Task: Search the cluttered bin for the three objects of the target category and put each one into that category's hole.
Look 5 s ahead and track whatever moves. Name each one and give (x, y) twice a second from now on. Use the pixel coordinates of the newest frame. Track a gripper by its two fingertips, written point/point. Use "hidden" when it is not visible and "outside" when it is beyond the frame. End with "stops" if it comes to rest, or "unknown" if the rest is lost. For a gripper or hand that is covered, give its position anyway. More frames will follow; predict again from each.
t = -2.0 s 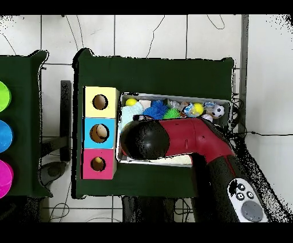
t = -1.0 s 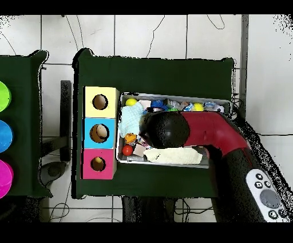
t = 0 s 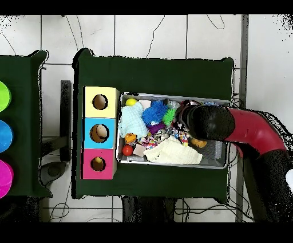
gripper: (179, 113)/(179, 113) (180, 116)/(180, 116) (190, 120)/(190, 120) (196, 124)/(196, 124) (192, 124)/(192, 124) (188, 122)/(188, 122) (189, 122)/(189, 122) (191, 123)/(191, 123) (191, 123)/(191, 123) (194, 120)/(194, 120) (196, 118)/(196, 118)

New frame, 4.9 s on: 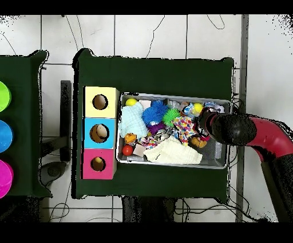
gripper: (196, 118)/(196, 118) (198, 119)/(198, 119) (203, 120)/(203, 120) (205, 121)/(205, 121) (205, 122)/(205, 122) (202, 126)/(207, 117) (203, 127)/(207, 119) (208, 136)/(214, 128) (208, 145)/(216, 141) (205, 148)/(214, 149) (198, 146)/(207, 149)

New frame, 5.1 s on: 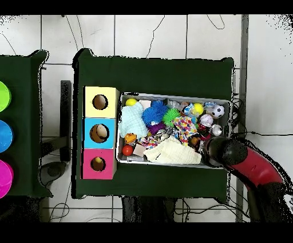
small brown plush toy: (199, 142) (199, 142) hidden hidden hidden hidden hidden hidden (203, 139) (204, 139) (206, 140)
gripper: (198, 146)/(206, 148) (195, 144)/(203, 146) (192, 144)/(200, 146) (193, 144)/(201, 146) (198, 139)/(207, 141) (200, 136)/(208, 138) (199, 137)/(207, 139) (199, 139)/(208, 140) (204, 140)/(204, 140) (205, 139)/(205, 139) (212, 139)/(212, 139)

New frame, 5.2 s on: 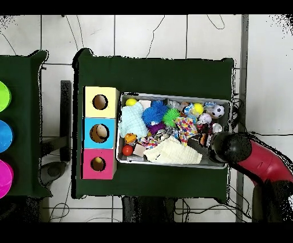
small brown plush toy: (206, 141) (204, 147) (193, 159) hidden hidden hidden (124, 184) (118, 183) (111, 184) (105, 183) hidden
gripper: (213, 140)/(213, 140) (214, 146)/(214, 146) (206, 158)/(206, 158) (185, 169)/(185, 169) (164, 178)/(164, 178) (146, 187)/(146, 187) (130, 189)/(130, 189) (122, 185)/(122, 185) (114, 188)/(114, 188) (107, 188)/(107, 188) (113, 184)/(113, 184)

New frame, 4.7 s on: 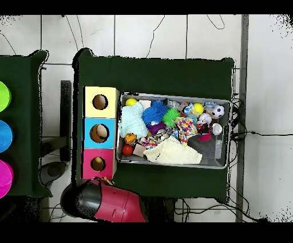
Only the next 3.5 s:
small brown plush toy: (103, 183) hidden hidden hidden (66, 199) hidden hidden hidden
gripper: (109, 187)/(109, 187) (113, 182)/(113, 182) (106, 179)/(106, 179) (93, 183)/(93, 183) (94, 177)/(94, 177) (100, 168)/(100, 168) (114, 154)/(114, 154) (128, 147)/(128, 147)

